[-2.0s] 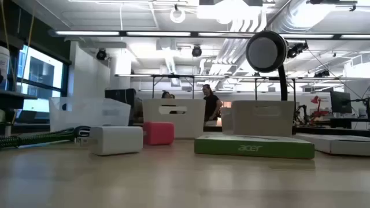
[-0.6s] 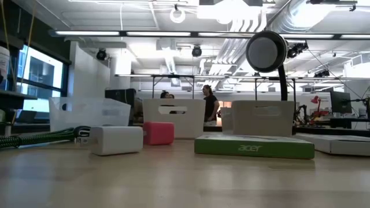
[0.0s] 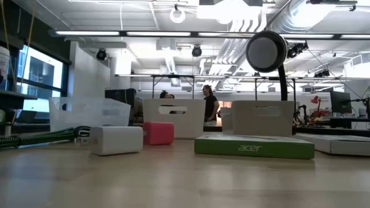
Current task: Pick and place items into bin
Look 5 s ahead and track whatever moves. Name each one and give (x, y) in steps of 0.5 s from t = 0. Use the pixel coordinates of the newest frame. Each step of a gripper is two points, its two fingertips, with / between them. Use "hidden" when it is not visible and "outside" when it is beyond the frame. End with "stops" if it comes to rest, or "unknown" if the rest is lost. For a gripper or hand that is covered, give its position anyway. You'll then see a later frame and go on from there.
robot's left gripper: outside outside outside outside outside outside outside (54, 34)/(36, 16) (29, 62)/(36, 56) (42, 87)/(58, 86) (41, 105)/(55, 107)

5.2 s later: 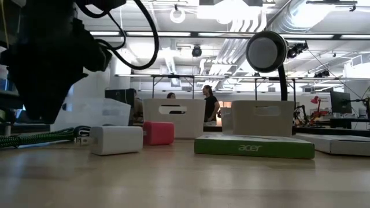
green braided cable bundle: (36, 138) (36, 138) (36, 139) (24, 132) (41, 78) (73, 54) (94, 65) (105, 83) (100, 91) (99, 97) (90, 127)
robot's left gripper: (37, 105)/(50, 108) (29, 125)/(43, 128) (28, 132)/(35, 133) (19, 120)/(20, 121) (46, 65)/(46, 65) (89, 41)/(89, 41) (111, 58)/(111, 58) (110, 77)/(110, 77) (105, 86)/(105, 86) (105, 90)/(105, 91) (102, 89)/(106, 91)

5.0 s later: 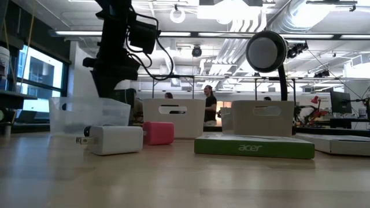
robot's left gripper: (102, 89)/(106, 91) (101, 89)/(108, 92) (123, 72)/(127, 73) (134, 50)/(129, 47) (113, 31)/(96, 25) outside outside outside (100, 25)/(102, 19) (129, 35)/(128, 22) (118, 30)/(108, 15)

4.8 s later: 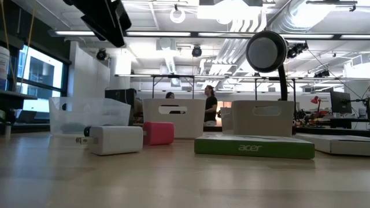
black cable bundle: (112, 132) (112, 132) (112, 132) (112, 132) (112, 132) (112, 132) (113, 132) (114, 132) (115, 133) (113, 130) (109, 122)
robot's left gripper: (122, 26)/(112, 11) (112, 53)/(102, 35) (77, 78)/(80, 73) (100, 87)/(110, 86) (97, 103)/(105, 104) (96, 104)/(108, 104) (100, 117)/(112, 119) (101, 119)/(109, 121) (99, 125)/(106, 128) (100, 126)/(103, 126) (99, 113)/(99, 113)

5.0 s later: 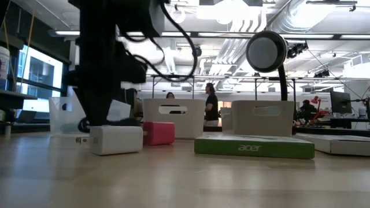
black cable bundle: (109, 125) (101, 81) (105, 54) (113, 60) (103, 80) (100, 90) (95, 104) (86, 122) stops
robot's left gripper: (99, 115)/(99, 115) (90, 71)/(90, 71) (95, 44)/(95, 44) (106, 55)/(106, 55) (95, 75)/(95, 75) (92, 85)/(92, 85) (87, 84)/(90, 85) (104, 68)/(109, 67) (125, 20)/(118, 13) (125, 59)/(118, 56) (122, 92)/(114, 90)

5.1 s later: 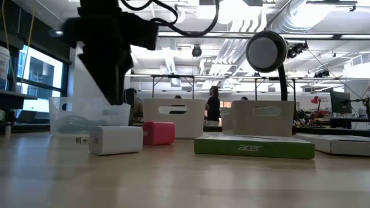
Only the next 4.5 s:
white cable bundle: hidden hidden hidden hidden hidden (119, 132) (119, 112) (117, 77) (112, 79) (107, 81)
robot's left gripper: (121, 92)/(117, 91) (128, 97)/(127, 96) (124, 106)/(121, 105) (126, 113)/(123, 114) (125, 124)/(122, 125) (121, 128)/(121, 128) (121, 102)/(121, 102) (112, 59)/(112, 59) (103, 59)/(104, 59) (106, 71)/(106, 71)

